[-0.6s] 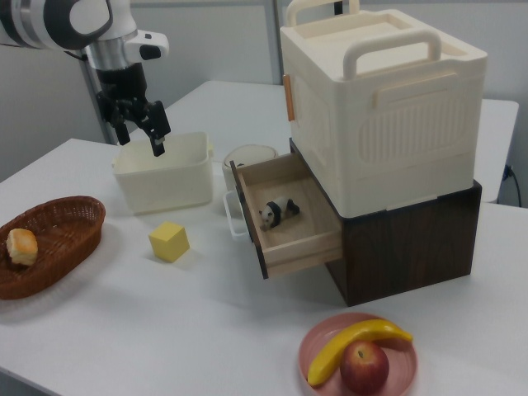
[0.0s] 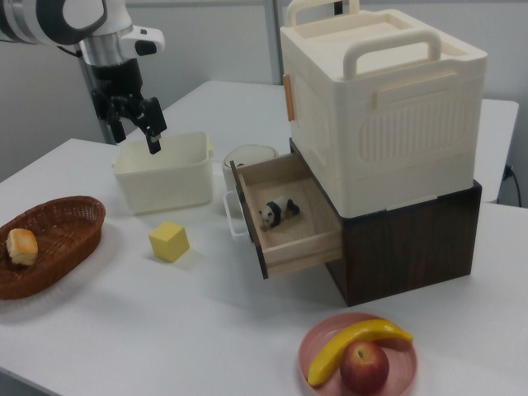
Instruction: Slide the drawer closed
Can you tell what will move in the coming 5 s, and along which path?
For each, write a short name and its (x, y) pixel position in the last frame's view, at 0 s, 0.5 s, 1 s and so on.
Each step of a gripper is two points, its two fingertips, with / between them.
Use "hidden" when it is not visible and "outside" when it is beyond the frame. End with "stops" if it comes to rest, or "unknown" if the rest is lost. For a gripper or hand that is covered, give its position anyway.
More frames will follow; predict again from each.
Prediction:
wooden drawer with white handle: (300, 210) (300, 210) (300, 210) (300, 210) (300, 210) (300, 210) (301, 210) (304, 209) (314, 206) (323, 204) (333, 202)
toy panda: (279, 212) (279, 212) (279, 212) (279, 212) (279, 212) (279, 212) (279, 212) (282, 211) (292, 209) (303, 207) (313, 204)
gripper: (156, 152)/(124, 142) (155, 153)/(124, 144) (142, 157)/(139, 156) (148, 161)/(148, 160) (150, 174)/(150, 173) (175, 185)/(175, 185) (213, 215)/(213, 215) (225, 222)/(224, 222) (229, 218)/(229, 218) (239, 212)/(239, 211) (256, 210)/(256, 210)

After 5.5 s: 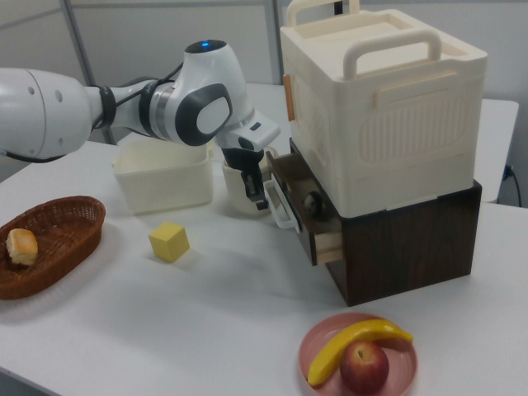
wooden drawer with white handle: (342, 200) (354, 197) (359, 196) (363, 195) stops
gripper: (265, 208)/(265, 208) (278, 208)/(278, 208) (292, 208)/(292, 207) (297, 205)/(297, 205) (265, 195)/(265, 195) (201, 174)/(201, 174) (162, 167)/(162, 167) (171, 158)/(159, 157) (187, 145)/(150, 143) (174, 145)/(140, 137) (179, 145)/(146, 137)

